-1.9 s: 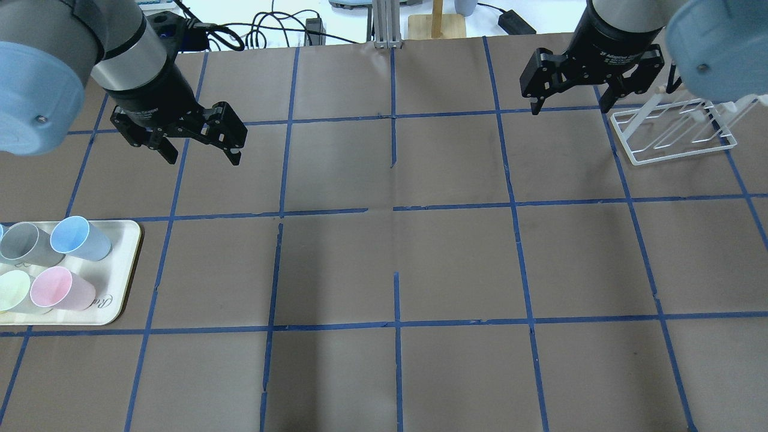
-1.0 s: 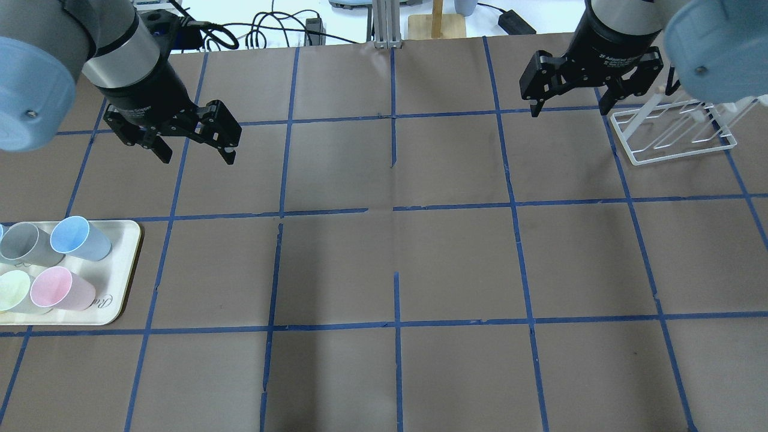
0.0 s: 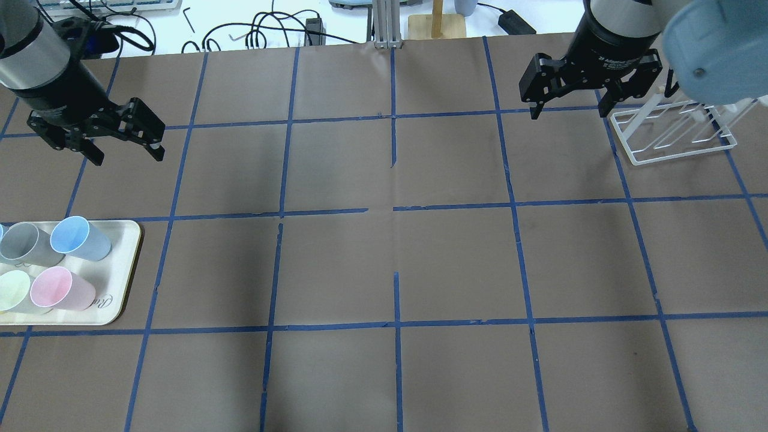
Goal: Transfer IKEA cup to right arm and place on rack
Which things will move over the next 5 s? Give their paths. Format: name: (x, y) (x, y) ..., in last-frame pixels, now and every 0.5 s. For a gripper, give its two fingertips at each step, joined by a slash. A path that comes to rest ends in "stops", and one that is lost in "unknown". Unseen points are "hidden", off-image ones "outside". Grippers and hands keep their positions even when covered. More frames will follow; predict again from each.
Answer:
light blue cup: (80, 239) (80, 239) (80, 239) (80, 239) (80, 239) (80, 239) (80, 239) (80, 236) (94, 190) (157, 153) (237, 122)
robot's left gripper: (104, 160)/(160, 156) (47, 168)/(96, 171) (15, 191)/(52, 199) (28, 203)/(59, 215) (43, 209)/(70, 221) (50, 220)/(74, 231) (55, 230)/(72, 238) (64, 233)/(65, 233) (69, 189)/(70, 190) (127, 143)/(129, 143) (226, 129)/(227, 128)

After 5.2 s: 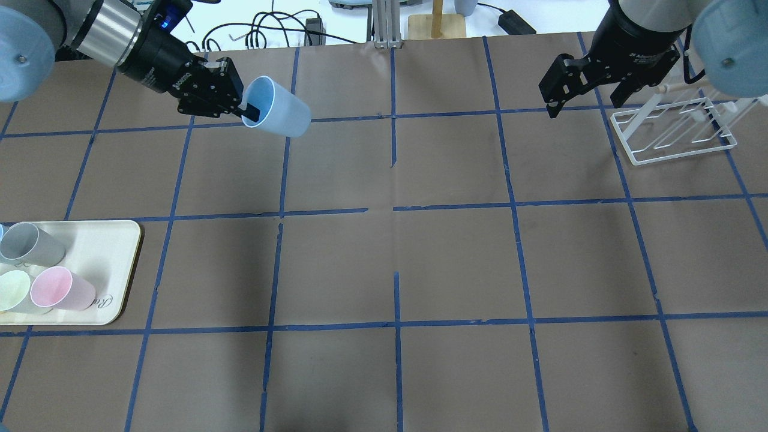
light blue cup: (276, 108) (328, 66) (350, 82) (374, 99) (390, 97) (401, 105) (404, 116) stops
robot's left gripper: (259, 117)/(260, 116) (318, 86)/(318, 84) (340, 108)/(340, 106) (364, 127)/(364, 125) (381, 125)/(381, 124) (390, 133)/(390, 131) (392, 146)/(392, 144) stops
robot's right gripper: (554, 110)/(612, 102) (538, 107)/(592, 99) (519, 99)/(560, 74) (494, 101)/(514, 53) (465, 104)/(468, 46) (462, 97)/(463, 31) (458, 108)/(458, 43) (453, 123)/(452, 62) (448, 132)/(448, 72) (439, 138)/(437, 79) (431, 138)/(430, 80)

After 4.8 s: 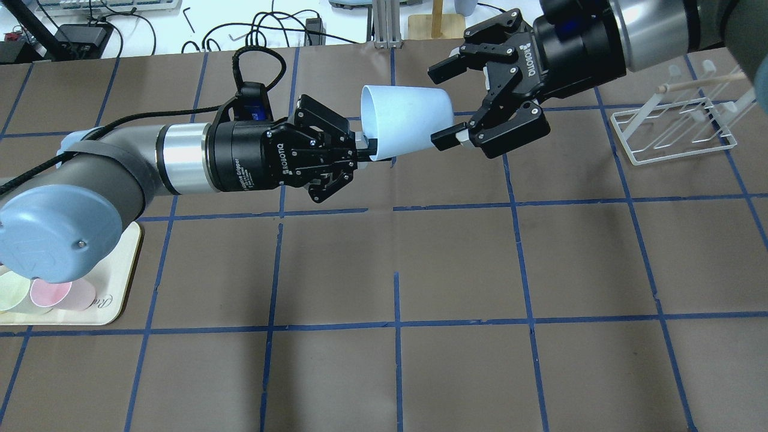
light blue cup: (406, 121) (407, 121) (407, 121) (406, 122) (472, 128) (541, 133) (610, 139) (688, 116) (716, 110) (714, 112) (702, 118)
robot's left gripper: (394, 150)/(394, 148) (395, 151)/(395, 150) (395, 154)/(395, 152) (394, 163)/(394, 141) (380, 184)/(379, 121) (361, 199)/(369, 139) (265, 196)/(295, 150) (155, 180)/(208, 155) (133, 163)/(193, 154) (165, 164)/(224, 160) (170, 169)/(228, 168)
robot's right gripper: (434, 138)/(433, 78) (426, 139)/(426, 84) (421, 136)/(421, 93) (421, 137)/(421, 95) (428, 140)/(428, 99) (494, 166)/(492, 128) (621, 149)/(619, 113) (708, 120)/(708, 86) (744, 109)/(746, 75) (735, 115)/(737, 82) (725, 116)/(727, 84)

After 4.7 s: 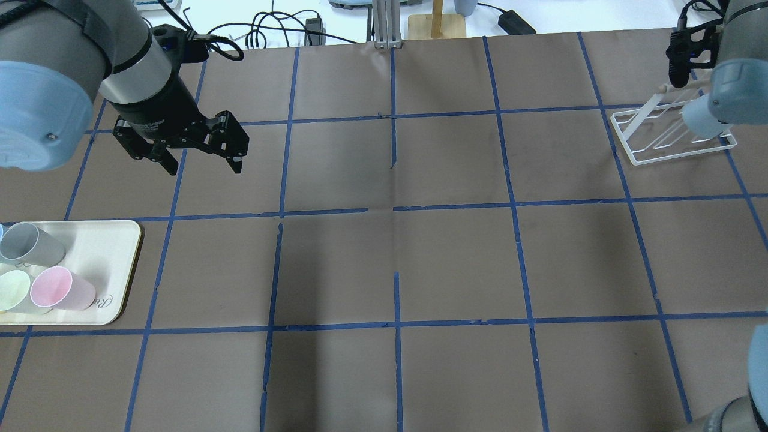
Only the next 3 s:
light blue cup: (710, 114) (697, 120) (684, 126) stops
robot's left gripper: (177, 170)/(236, 168) (164, 168)/(222, 168) (166, 168)/(223, 167) (163, 161)/(221, 161) (170, 159)/(228, 159) (166, 157)/(225, 159) (163, 157)/(223, 159)
robot's right gripper: (730, 115)/(733, 83) (721, 118)/(724, 86) (708, 123)/(712, 80) (711, 97)/(725, 49) (646, 91)/(679, 46) (552, 108)/(606, 84) (555, 110)/(618, 109)

